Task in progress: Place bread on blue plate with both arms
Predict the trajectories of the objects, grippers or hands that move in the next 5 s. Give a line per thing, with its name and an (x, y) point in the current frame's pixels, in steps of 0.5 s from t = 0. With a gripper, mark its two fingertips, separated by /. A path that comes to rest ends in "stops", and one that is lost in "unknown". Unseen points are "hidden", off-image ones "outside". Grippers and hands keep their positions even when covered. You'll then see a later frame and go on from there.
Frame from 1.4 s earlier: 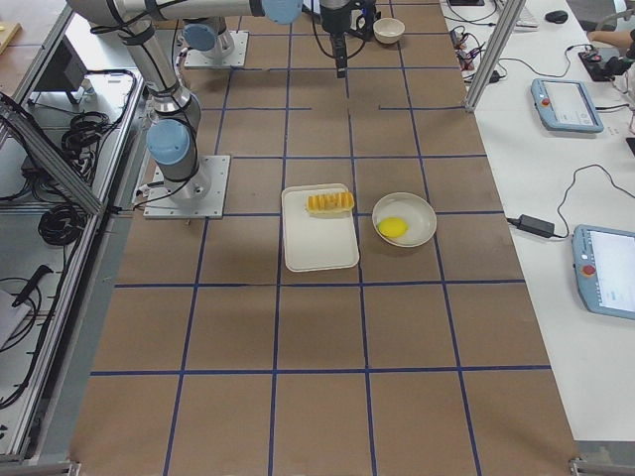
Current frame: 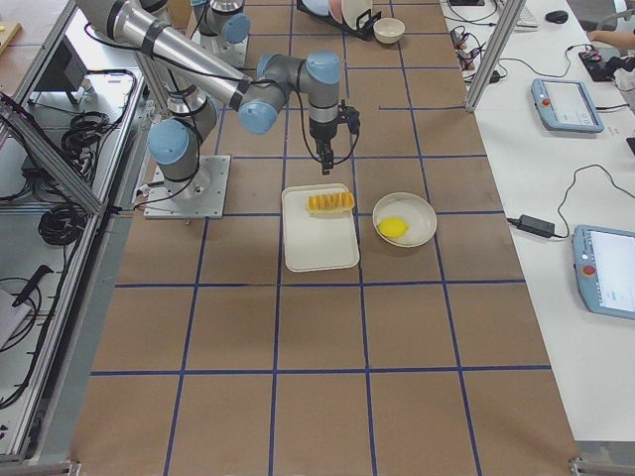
yellow ridged bread: (330, 202) (330, 202) (330, 202) (330, 202) (330, 202) (331, 201) (332, 199) (335, 191) (340, 174) (345, 157) (344, 131)
blue plate: (316, 3) (316, 3) (316, 3) (316, 3) (316, 3) (316, 3) hidden hidden hidden (344, 94) (344, 97)
left gripper: (326, 175)/(326, 167) (329, 187)/(329, 179) (333, 200)/(333, 191) (333, 205)/(333, 197) (333, 209)/(333, 200) (334, 208)/(334, 200) (335, 204)/(335, 196) (338, 194)/(338, 187) (343, 177)/(343, 170) (348, 160)/(348, 153) (347, 134)/(347, 128)

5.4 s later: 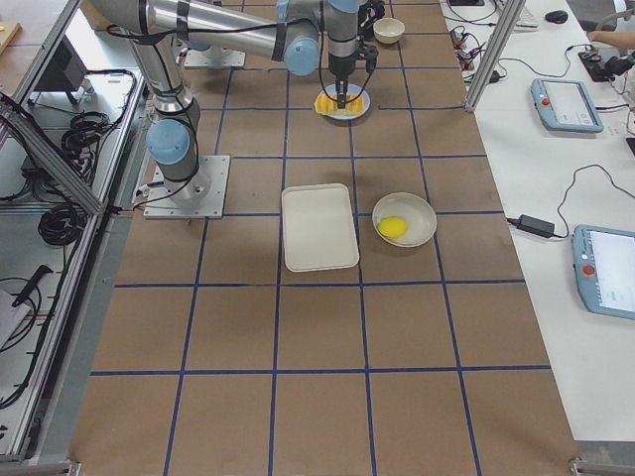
yellow ridged bread: (339, 103) (332, 88) (339, 84) (345, 85) (345, 90) (344, 95) (344, 100) (344, 105) stops
left gripper: (341, 107)/(341, 100) (334, 91)/(334, 85) (342, 87)/(342, 82) (348, 88)/(348, 82) (347, 92)/(347, 87) (346, 96)/(346, 91) (347, 97)/(347, 91) (348, 98)/(348, 91) (351, 98)/(351, 91) (360, 96)/(360, 89) (370, 94)/(369, 87)

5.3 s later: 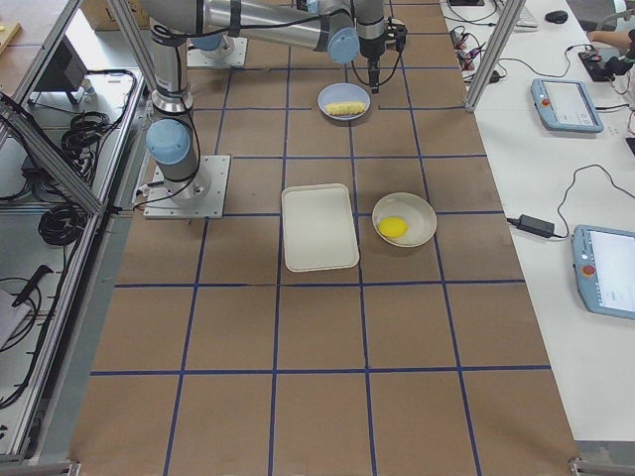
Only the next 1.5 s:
left gripper: (375, 93)/(374, 86) (360, 87)/(360, 80) (347, 79)/(347, 73) (340, 74)/(340, 68)

